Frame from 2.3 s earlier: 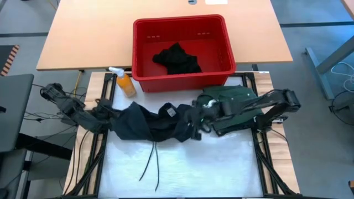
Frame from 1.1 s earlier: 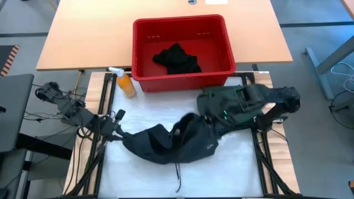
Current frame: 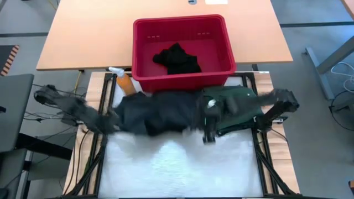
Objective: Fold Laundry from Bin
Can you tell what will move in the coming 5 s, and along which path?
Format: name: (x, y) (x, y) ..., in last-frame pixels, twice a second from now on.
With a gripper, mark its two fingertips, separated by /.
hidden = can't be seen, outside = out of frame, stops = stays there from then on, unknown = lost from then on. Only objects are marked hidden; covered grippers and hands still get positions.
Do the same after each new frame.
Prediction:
dark navy shorts: (160, 113) (160, 132) (160, 135) (160, 135) (160, 135) (159, 137) (153, 145) stops
left gripper: (123, 119)/(122, 122) (128, 154)/(126, 156) (121, 160)/(115, 164) (134, 145)/(129, 152) (138, 154)/(130, 161) (132, 172)/(127, 174) (119, 186)/(117, 187) (129, 187)/(120, 193) (170, 166)/(164, 176) (181, 175)/(177, 180) (193, 183)/(190, 185)
right gripper: (195, 116)/(195, 118) (196, 154)/(198, 156) (200, 154)/(205, 159) (197, 139)/(202, 147) (192, 141)/(196, 148) (193, 151)/(196, 155) (195, 151)/(197, 154) (192, 136)/(196, 144) (192, 138)/(196, 146) (192, 140)/(195, 145) (192, 142)/(194, 144)

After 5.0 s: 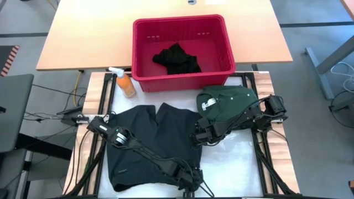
dark navy shorts: (153, 146) (155, 144) (158, 142) (160, 139) (157, 142) (155, 144) (152, 147) stops
left gripper: (193, 183)/(190, 185) (188, 181)/(185, 183) (184, 179)/(181, 181) (179, 176)/(177, 179) (165, 180)/(163, 182) (151, 184)/(149, 186) (137, 188)/(135, 190) (136, 188)/(134, 193) (133, 184)/(129, 194) (126, 176)/(127, 188) (130, 177)/(130, 188)
right gripper: (192, 142)/(194, 144) (194, 132)/(195, 134) (196, 122)/(197, 124) (199, 112)/(199, 114) (178, 117)/(179, 119) (157, 122)/(159, 123) (136, 127)/(138, 128) (146, 128)/(153, 132) (162, 153)/(165, 162) (184, 162)/(185, 172) (175, 164)/(177, 174)

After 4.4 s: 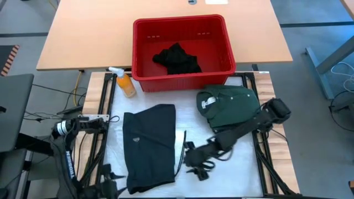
dark navy shorts: (150, 147) (150, 147) (151, 147) (154, 148) (159, 150) (164, 152) (170, 150) (175, 148) (181, 145) (179, 140) (175, 137)
left gripper: (126, 176)/(127, 188) (129, 177)/(129, 188) (131, 178)/(131, 189) (131, 177)/(131, 187) (131, 173)/(131, 183) (132, 169)/(132, 179) (141, 166)/(140, 175) (153, 162)/(150, 172) (164, 159)/(161, 168) (167, 158)/(164, 164) (161, 157)/(158, 160)
right gripper: (185, 162)/(186, 172) (177, 164)/(179, 174) (172, 169)/(173, 174) (173, 171)/(174, 174) (178, 171)/(179, 173) (182, 171)/(183, 173) (187, 165)/(188, 167) (191, 158)/(192, 160) (196, 151)/(197, 153) (200, 138)/(201, 140) (201, 129)/(202, 131)

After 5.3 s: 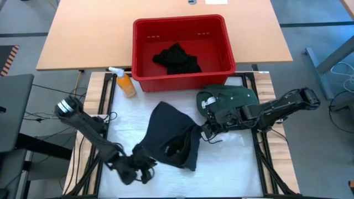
dark navy shorts: (171, 138) (173, 137) (173, 136) (173, 136) (173, 136) (173, 135) (170, 135) (160, 131) (157, 123) (155, 120) (154, 122)
left gripper: (152, 157)/(148, 160) (170, 145)/(168, 153) (177, 147)/(174, 154) (183, 149)/(180, 156) (187, 151)/(184, 157) (189, 154)/(187, 156) (180, 152)/(179, 154) (157, 145)/(155, 147) (146, 121)/(145, 124) (142, 113)/(141, 116) (146, 116)/(144, 118)
right gripper: (199, 128)/(200, 130) (199, 128)/(200, 130) (199, 128)/(200, 130) (198, 128)/(199, 130) (198, 127)/(199, 130) (197, 127)/(198, 129) (189, 124)/(190, 126) (170, 117)/(172, 118) (161, 110)/(163, 111) (162, 105)/(163, 107) (166, 115)/(168, 116)

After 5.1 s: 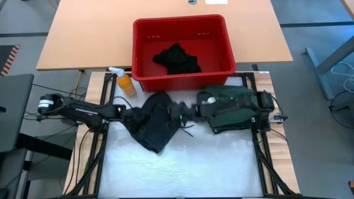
dark navy shorts: (154, 123) (162, 139) (161, 138) (157, 132) (155, 131) (155, 133) (155, 133) (156, 133) (168, 139) (172, 141) (171, 142)
left gripper: (147, 117)/(145, 119) (155, 140)/(153, 143) (151, 138)/(149, 141) (145, 128)/(144, 133) (140, 124)/(138, 130) (140, 128)/(138, 133) (140, 130)/(139, 133) (147, 132)/(145, 135) (155, 137)/(154, 140) (158, 139)/(157, 141) (159, 140)/(158, 142)
right gripper: (168, 117)/(169, 119) (174, 140)/(175, 143) (172, 152)/(174, 158) (160, 153)/(162, 160) (150, 152)/(153, 157) (156, 153)/(158, 157) (172, 139)/(174, 147) (177, 140)/(179, 144) (189, 144)/(189, 147) (192, 146)/(193, 149) (189, 147)/(189, 150)

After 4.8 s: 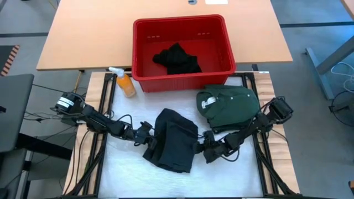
dark navy shorts: (173, 142) (168, 143) (169, 145) (180, 141) (196, 120) (215, 100) (231, 99) (234, 104) stops
left gripper: (159, 139)/(158, 142) (158, 140)/(157, 143) (161, 142)/(160, 144) (172, 136)/(171, 138) (185, 116)/(185, 118) (202, 98)/(202, 100) (218, 99)/(217, 102) (219, 102)/(217, 106) (214, 95)/(209, 102) (209, 90)/(202, 96) (205, 88)/(198, 95)
right gripper: (193, 146)/(194, 149) (183, 149)/(183, 151) (180, 150)/(180, 152) (189, 144)/(189, 146) (207, 124)/(208, 126) (229, 104)/(230, 107) (242, 101)/(242, 103) (241, 102)/(242, 107) (240, 98)/(242, 105) (235, 100)/(237, 107) (232, 104)/(235, 111)

